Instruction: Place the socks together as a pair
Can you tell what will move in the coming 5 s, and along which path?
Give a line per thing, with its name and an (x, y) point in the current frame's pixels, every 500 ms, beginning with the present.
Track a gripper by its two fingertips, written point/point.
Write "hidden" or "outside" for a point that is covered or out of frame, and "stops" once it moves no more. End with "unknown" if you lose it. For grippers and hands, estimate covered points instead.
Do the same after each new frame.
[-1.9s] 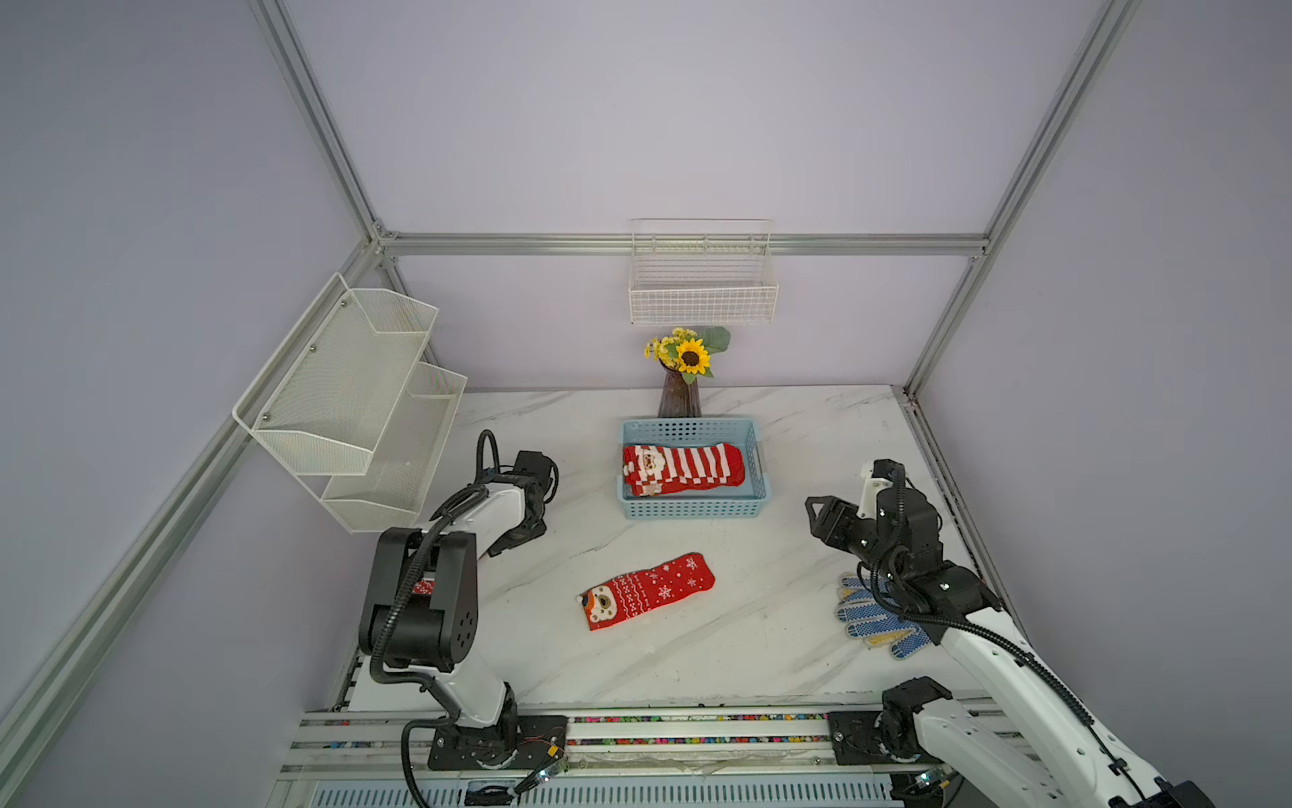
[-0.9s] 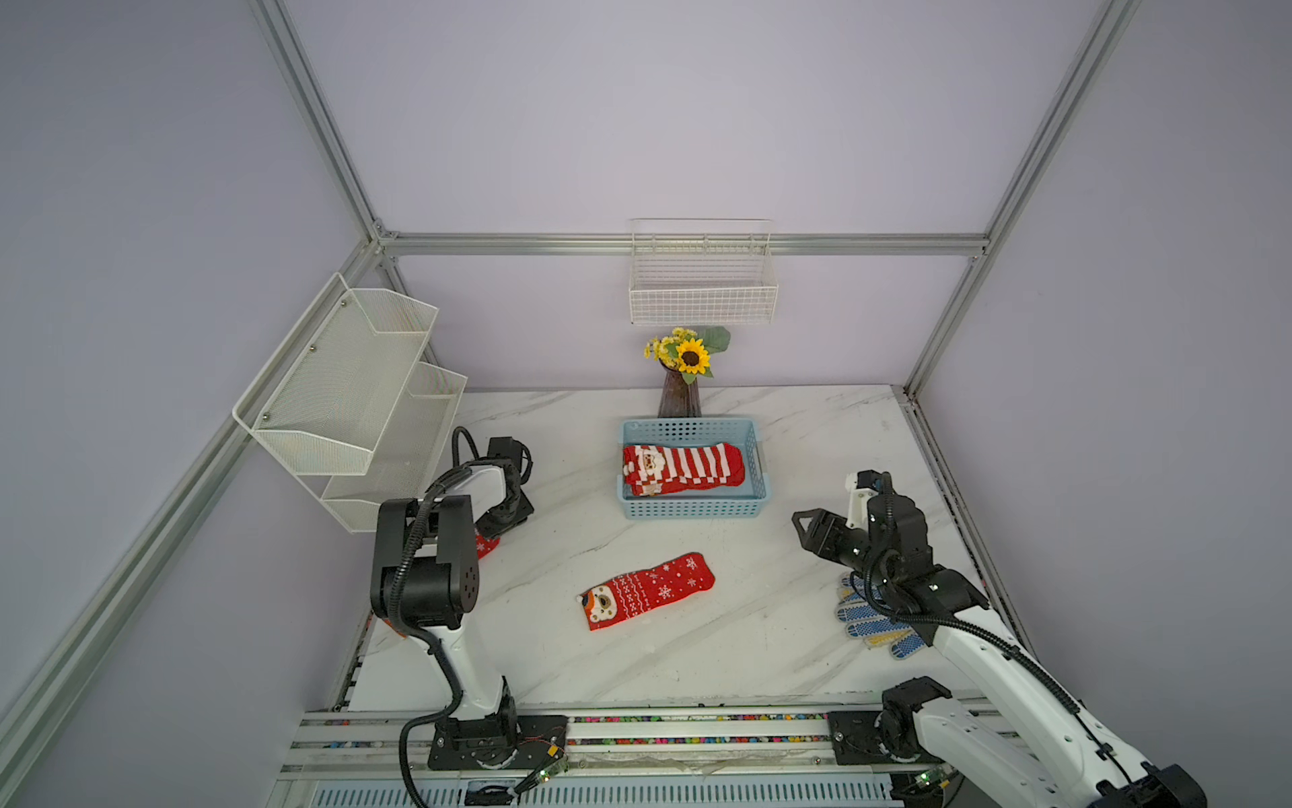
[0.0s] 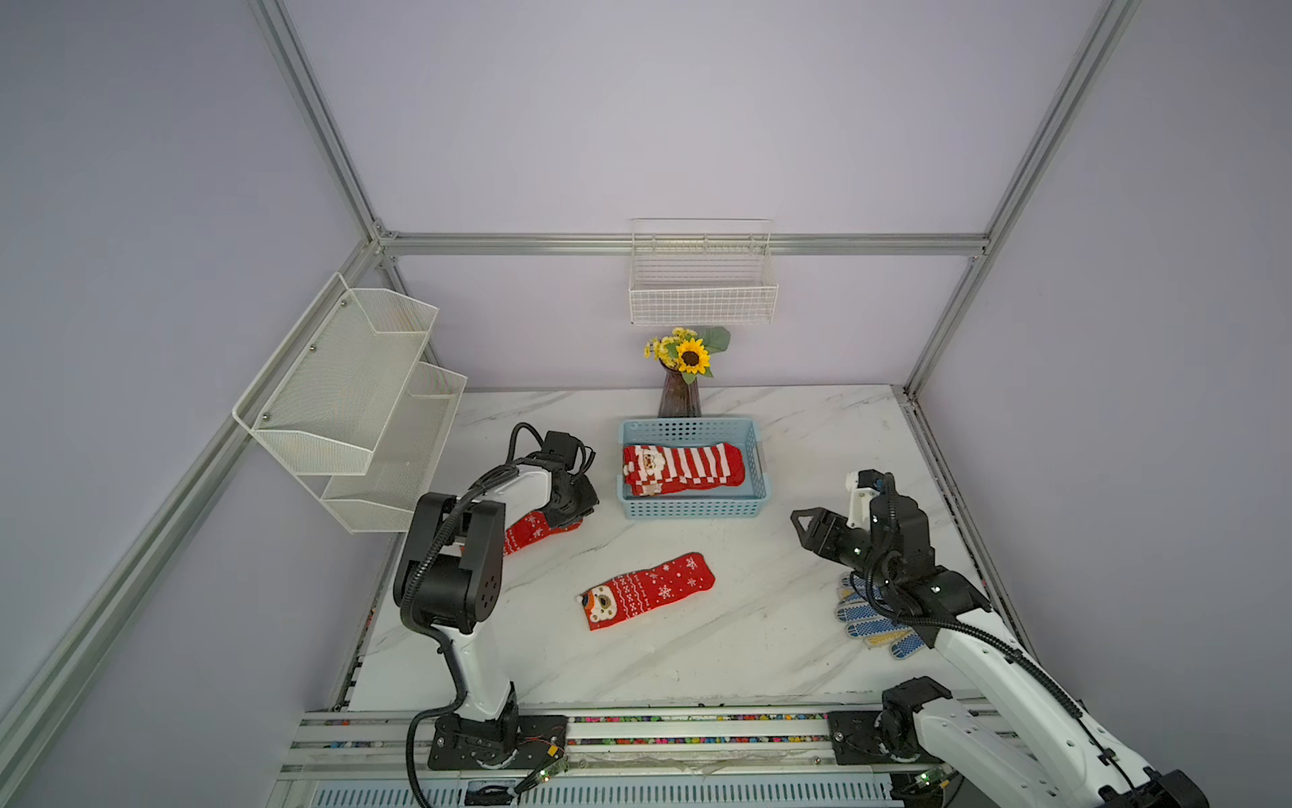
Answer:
red snowflake sock: (523, 533) (524, 530) (533, 524) (576, 506) (619, 488) (660, 488) (669, 510) (675, 513) (666, 542) (657, 563) (643, 581)
robot's left gripper: (580, 514)/(588, 509) (565, 503)/(579, 498) (576, 508)/(584, 507) (584, 480)/(584, 480) (628, 446)/(628, 446) (655, 461)/(655, 462) (677, 487)/(677, 488) (675, 486)/(675, 487) (580, 458)/(637, 473) (510, 523)/(565, 503) (517, 544)/(569, 522)
robot's right gripper: (793, 515)/(817, 524) (789, 516)/(813, 525) (786, 515)/(810, 523) (775, 503)/(802, 502) (747, 484)/(769, 464) (702, 502)/(711, 454) (685, 492)/(682, 451) (683, 491)/(682, 487) (657, 515)/(657, 514) (632, 530)/(632, 530) (671, 541)/(672, 542)

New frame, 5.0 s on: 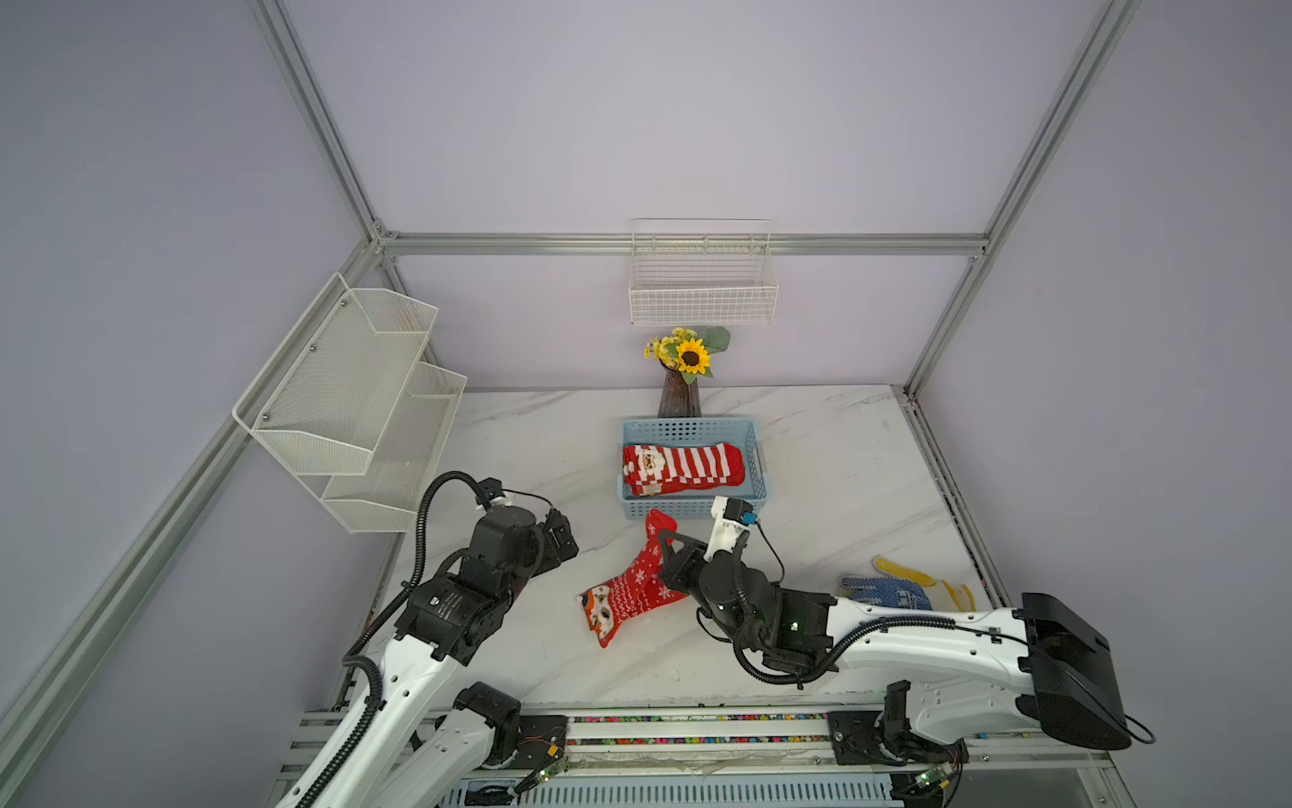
red snowflake sock: (640, 580) (685, 604) (690, 604) (690, 604) (690, 602) (684, 582) (667, 573) (662, 573) stops
robot's left gripper: (515, 543)/(568, 521) (564, 581)/(601, 565) (602, 639)/(627, 626) (629, 644)/(649, 633) (642, 636)/(644, 635) (650, 607)/(650, 607) (615, 609)/(616, 608) (605, 611)/(606, 611) (598, 619)/(608, 617) (582, 626)/(617, 615) (592, 622)/(615, 613)
robot's right gripper: (661, 535)/(662, 535) (734, 551)/(762, 557) (742, 555)/(763, 558) (735, 564)/(752, 565) (740, 569)/(742, 570) (740, 542)/(740, 542) (715, 537)/(715, 537) (701, 539)/(701, 539) (700, 540)/(701, 540) (698, 548)/(715, 547) (699, 560)/(710, 559)

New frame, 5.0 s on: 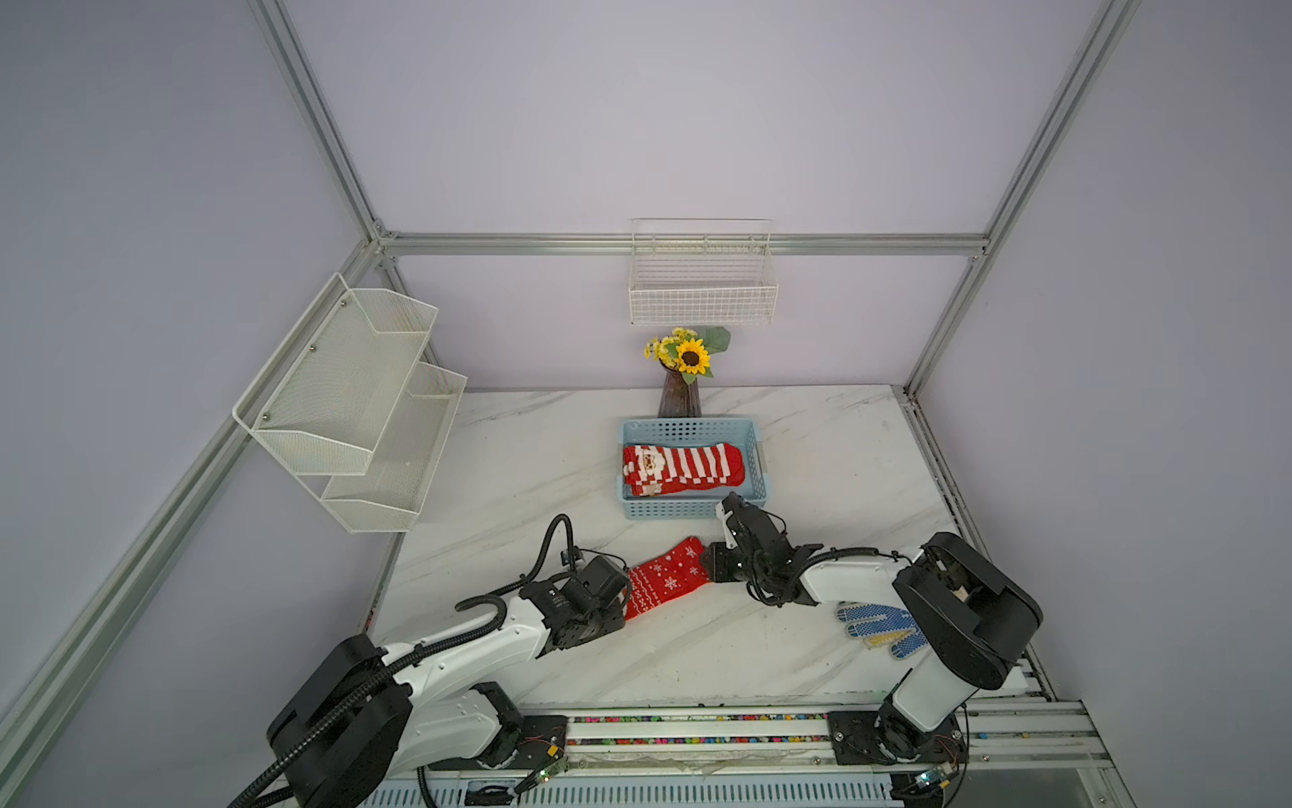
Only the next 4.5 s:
red snowflake sock: (656, 578) (674, 576) (697, 481) (693, 460) (684, 469) stops
red snowflake sock: (656, 578) (672, 576) (697, 483) (693, 463) (684, 471) stops
robot's left gripper: (593, 621)/(615, 613) (625, 603)/(626, 603) (639, 495)/(640, 495) (637, 459)/(638, 459) (587, 443)/(635, 435) (504, 460)/(560, 446) (452, 521)/(504, 505) (468, 508)/(520, 496) (480, 505)/(530, 497) (483, 505)/(532, 497)
robot's right gripper: (700, 561)/(709, 561) (723, 552)/(723, 552) (750, 476)/(750, 476) (748, 442)/(749, 442) (748, 423)/(789, 436) (808, 440)/(860, 447) (818, 484)/(870, 488) (828, 485)/(877, 493) (817, 475)/(863, 481) (820, 475)/(866, 482)

